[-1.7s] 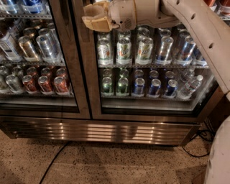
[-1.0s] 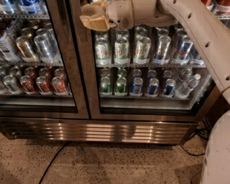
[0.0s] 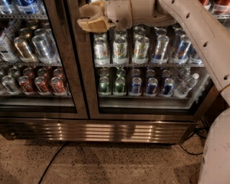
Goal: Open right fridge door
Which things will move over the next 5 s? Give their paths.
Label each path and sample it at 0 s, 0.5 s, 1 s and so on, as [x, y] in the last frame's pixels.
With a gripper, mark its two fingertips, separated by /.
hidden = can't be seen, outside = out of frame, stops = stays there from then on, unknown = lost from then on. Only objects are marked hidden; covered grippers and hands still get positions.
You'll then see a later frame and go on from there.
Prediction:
robot gripper: [79, 10]/[78, 21] [79, 11]/[82, 35] [79, 11]/[86, 49] [79, 12]/[85, 50] [79, 12]/[84, 51] [79, 12]/[83, 52] [75, 9]/[79, 51] [67, 7]/[75, 53] [64, 7]/[74, 53] [64, 8]/[66, 43] [64, 9]/[62, 31]

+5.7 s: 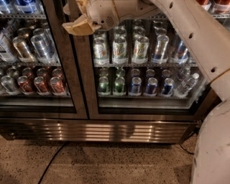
steel-framed glass fridge door: [150, 57] [146, 54] [142, 51] [139, 50] stops
robot gripper: [64, 9]/[63, 25] [63, 15]/[63, 25] [64, 20]/[64, 25] [65, 20]/[65, 25] [64, 22]/[64, 26] [65, 22]/[65, 26] [65, 16]/[70, 40] [68, 9]/[77, 54] [79, 9]/[85, 55] [94, 9]/[95, 57] [96, 21]/[97, 64]

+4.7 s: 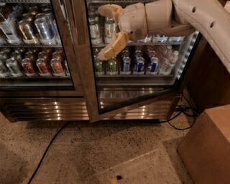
robot gripper: [98, 10]/[99, 57] [96, 27]/[96, 68] [95, 44]/[94, 81] [94, 57]/[92, 93] [95, 66]/[91, 103] [93, 80]/[90, 120] [92, 94]/[89, 137] [90, 108]/[88, 153] [87, 117]/[86, 158] [83, 125]/[81, 154] [80, 135]/[80, 141]

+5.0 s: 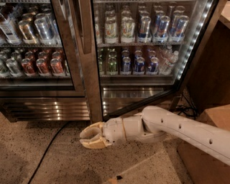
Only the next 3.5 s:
steel-framed glass fridge door: [140, 53] [141, 51] [166, 54] [192, 60] [199, 68] [204, 72] [206, 71] [206, 68]
robot gripper: [80, 135]/[80, 141] [80, 136]/[80, 139] [80, 136]/[80, 139] [80, 136]/[80, 138] [79, 135]/[79, 138] [78, 134]/[78, 137] [78, 134]/[78, 137] [78, 129]/[78, 145]

